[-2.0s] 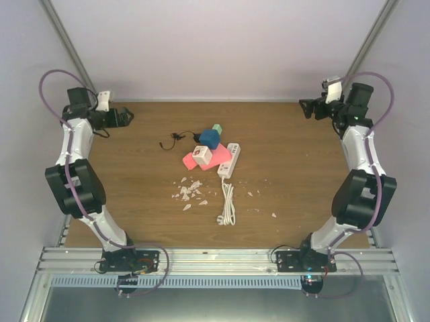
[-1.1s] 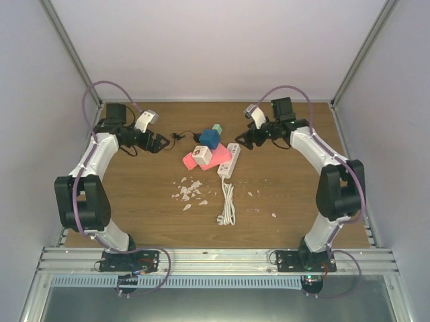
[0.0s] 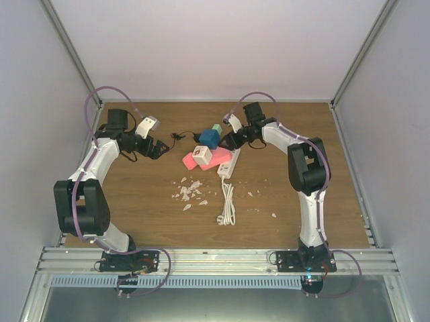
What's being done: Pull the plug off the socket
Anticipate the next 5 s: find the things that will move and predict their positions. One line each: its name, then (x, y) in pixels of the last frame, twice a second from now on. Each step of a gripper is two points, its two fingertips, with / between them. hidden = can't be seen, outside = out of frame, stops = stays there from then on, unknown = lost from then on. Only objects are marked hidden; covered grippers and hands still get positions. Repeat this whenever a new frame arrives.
small pink plug: (190, 161) (190, 162) (192, 170) (193, 179) stops
white cube adapter: (202, 155) (202, 156) (204, 163) (208, 175) stops
pink triangular socket: (216, 157) (216, 159) (218, 164) (221, 175) stops
blue cube adapter: (210, 139) (209, 140) (208, 145) (211, 155) (213, 157) stops
small green plug: (217, 129) (216, 130) (213, 135) (216, 144) (218, 146) stops
black adapter with thin cord: (197, 138) (196, 139) (195, 146) (198, 156) (200, 157) (200, 157) (200, 157) (200, 157) (199, 155) stops
white power strip with cord: (229, 161) (229, 161) (231, 165) (235, 176) stops
robot's left gripper: (152, 140)/(168, 149) (153, 140)/(169, 149) (154, 146)/(170, 156) (167, 163)/(179, 178) (172, 169)/(180, 189) (178, 170)/(183, 190) (185, 168)/(187, 186) (186, 169)/(189, 186) (187, 171)/(189, 187) (186, 169)/(190, 184) (190, 171)/(194, 182)
robot's right gripper: (219, 145)/(225, 140) (218, 150)/(222, 145) (218, 155)/(221, 150) (222, 167)/(225, 161) (224, 164)/(227, 151) (213, 179)/(214, 162) (210, 179)/(212, 162) (207, 182)/(209, 166) stops

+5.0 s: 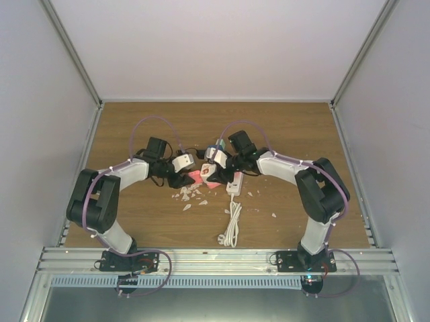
small pink plug: (196, 176) (199, 175) (193, 172) (187, 168) (189, 168) (191, 162) (198, 158) (200, 157) (201, 156) stops
robot's left gripper: (190, 171)/(194, 182) (196, 176)/(197, 178) (185, 168)/(187, 171) (182, 170)/(184, 172) (184, 170)/(185, 172) (188, 161)/(189, 165) (197, 157)/(197, 161) (200, 158)/(200, 162) (200, 157)/(200, 160) (200, 155)/(201, 159) (195, 148)/(196, 158)
robot's right gripper: (208, 179)/(210, 167) (210, 177)/(213, 165) (212, 179)/(215, 166) (212, 180)/(215, 167) (208, 177)/(211, 157) (217, 155)/(219, 134) (217, 155)/(216, 141) (209, 159)/(208, 148) (206, 160)/(206, 150) (206, 157)/(206, 154) (208, 156)/(208, 153)

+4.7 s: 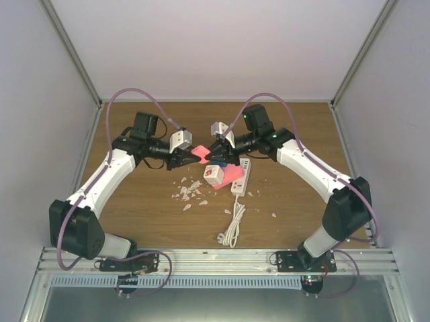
small pink plug: (201, 154) (203, 153) (205, 151) (178, 134) (145, 127) hidden hidden hidden hidden hidden (121, 129)
robot's left gripper: (199, 154)/(199, 159) (196, 148)/(197, 157) (198, 149)/(198, 152) (172, 133)/(174, 136) (140, 126)/(142, 129) (118, 122)/(120, 124) (113, 118)/(115, 121) (117, 123)/(119, 126) (120, 129)/(128, 140) (120, 120)/(136, 136) (155, 132)/(164, 153)
robot's right gripper: (206, 157)/(206, 154) (208, 156)/(208, 153) (208, 158)/(209, 149) (208, 160)/(211, 138) (208, 154)/(212, 131) (209, 153)/(213, 130) (208, 153)/(213, 130) (209, 154)/(214, 131) (210, 156)/(214, 133) (215, 160)/(219, 137) (221, 173)/(225, 149)

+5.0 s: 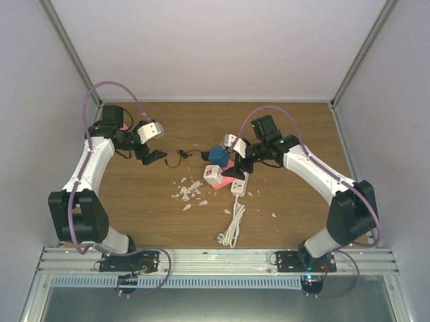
white cube adapter: (214, 174) (214, 174) (214, 174) (214, 174) (214, 175) (220, 176) (222, 178) stops
pink triangular socket: (228, 174) (228, 174) (228, 174) (228, 174) (228, 174) (232, 175) (235, 175) stops
white power strip with cord: (241, 178) (241, 178) (241, 178) (241, 178) (241, 178) (245, 176) (247, 175) stops
robot's left gripper: (159, 134)/(166, 155) (189, 148)/(189, 170) (208, 155)/(204, 175) (211, 161)/(207, 179) (212, 167)/(210, 180) (216, 169)/(216, 182) (218, 171)/(220, 184) stops
robot's right gripper: (222, 174)/(226, 151) (237, 170)/(243, 151) (240, 167)/(248, 151) (240, 167)/(249, 154) (246, 167)/(256, 157) (247, 170)/(259, 166) (245, 169)/(255, 172) (245, 167)/(252, 172) (245, 167)/(254, 171) (250, 159)/(259, 153) (239, 172)/(242, 162)

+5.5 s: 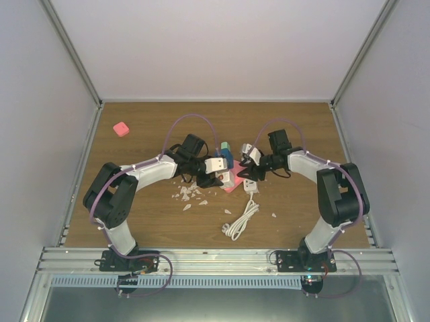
robot's left gripper: (221, 171)/(222, 185) (221, 171)/(222, 184) (220, 171)/(221, 184) (219, 171)/(220, 185) (220, 170)/(220, 183) (215, 168)/(215, 182) (185, 147)/(189, 160) (156, 122)/(160, 136) (150, 113)/(146, 127) (149, 111)/(142, 123) (147, 117)/(140, 128)
robot's right gripper: (238, 175)/(240, 166) (237, 175)/(238, 165) (236, 175)/(237, 166) (236, 176)/(236, 166) (235, 176)/(236, 167) (236, 175)/(237, 165) (238, 175)/(239, 163) (238, 176)/(240, 163) (239, 172)/(242, 159) (240, 170)/(244, 157) (243, 170)/(247, 158)

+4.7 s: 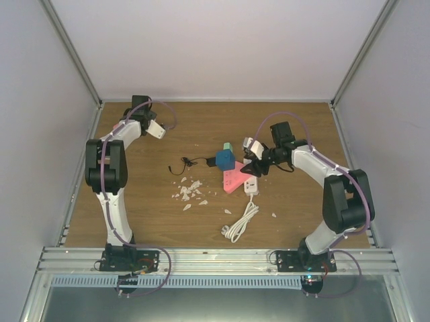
robot's left gripper: (149, 115)/(142, 126) (146, 118)/(139, 129) (149, 118)/(140, 133) (151, 114)/(141, 132) (161, 112)/(158, 133) (175, 119)/(178, 140) (182, 132)/(185, 151) (185, 132)/(189, 152) (193, 148)/(196, 165) (204, 152)/(206, 168) (213, 152)/(214, 165)
robot's right gripper: (242, 171)/(245, 158) (243, 170)/(247, 158) (242, 170)/(247, 157) (242, 167)/(246, 154) (238, 161)/(242, 144) (229, 162)/(230, 145) (225, 164)/(226, 147) (224, 165)/(224, 151) (224, 165)/(224, 152) (228, 163)/(228, 150) (229, 163)/(229, 150)

